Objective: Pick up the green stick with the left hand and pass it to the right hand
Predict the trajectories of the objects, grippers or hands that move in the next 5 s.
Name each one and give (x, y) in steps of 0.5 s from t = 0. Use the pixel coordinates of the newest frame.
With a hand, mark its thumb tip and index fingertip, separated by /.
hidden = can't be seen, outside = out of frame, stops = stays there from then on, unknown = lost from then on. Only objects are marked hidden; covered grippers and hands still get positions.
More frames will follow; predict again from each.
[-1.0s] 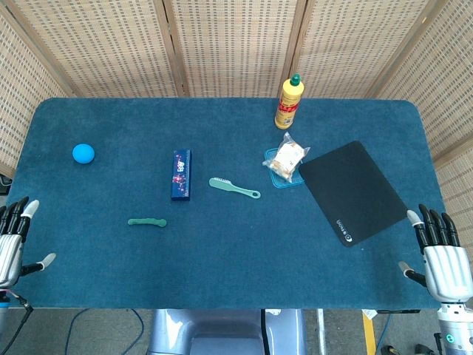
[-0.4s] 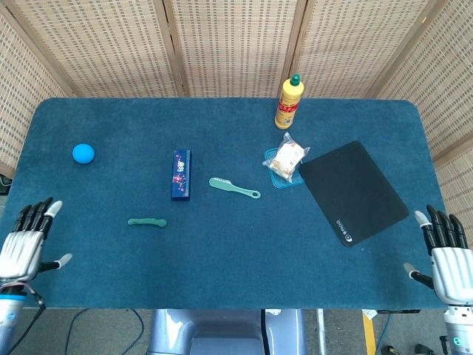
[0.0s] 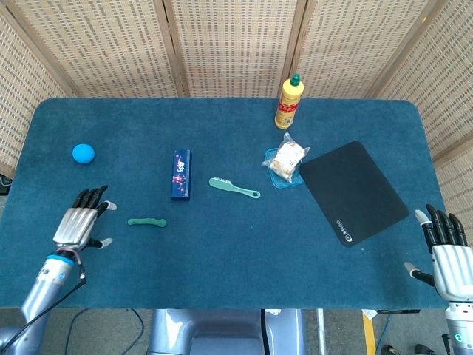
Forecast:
green stretchy stick: (147, 222) (147, 222) (147, 222) (147, 222) (147, 223) (149, 220) (174, 216) (221, 220) (258, 221) (270, 229) (275, 233)
left robot hand: (111, 240)/(115, 207) (131, 229)/(135, 211) (135, 226)/(138, 214) (136, 225)/(139, 215) (137, 226)/(138, 218) (138, 223)/(139, 216) (162, 222)/(164, 215) (211, 228)/(213, 220) (245, 228)/(247, 220) (256, 235)/(259, 227) (262, 240)/(264, 232)
right robot hand: (406, 263)/(417, 212) (404, 264)/(414, 212) (406, 263)/(416, 211) (406, 264)/(416, 211) (406, 263)/(418, 211) (405, 263)/(415, 210) (394, 257)/(402, 205) (366, 241)/(359, 198) (326, 239)/(312, 212) (296, 238)/(280, 217) (284, 239)/(272, 223)

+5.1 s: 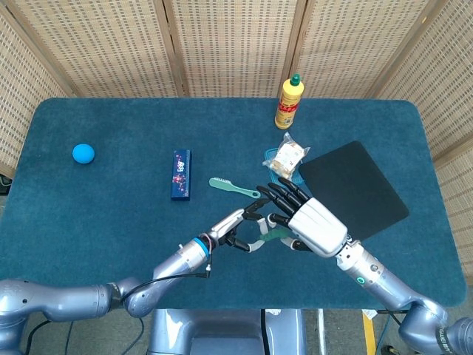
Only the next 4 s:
green stretchy stick: (276, 234) (276, 234) (274, 234) (274, 234) (275, 234) (272, 229) (265, 214) (254, 199) (239, 188)
left robot hand: (263, 241)/(265, 233) (262, 242)/(264, 234) (260, 241)/(263, 233) (260, 240)/(263, 231) (260, 239)/(263, 231) (253, 231)/(256, 224) (226, 212)/(228, 206) (185, 195)/(186, 189) (133, 180)/(134, 174)
right robot hand: (282, 239)/(271, 225) (285, 236)/(277, 226) (284, 238)/(274, 226) (282, 238)/(275, 230) (282, 237)/(278, 231) (284, 233)/(282, 228) (296, 220)/(294, 215) (312, 208)/(310, 203) (331, 199)/(329, 195)

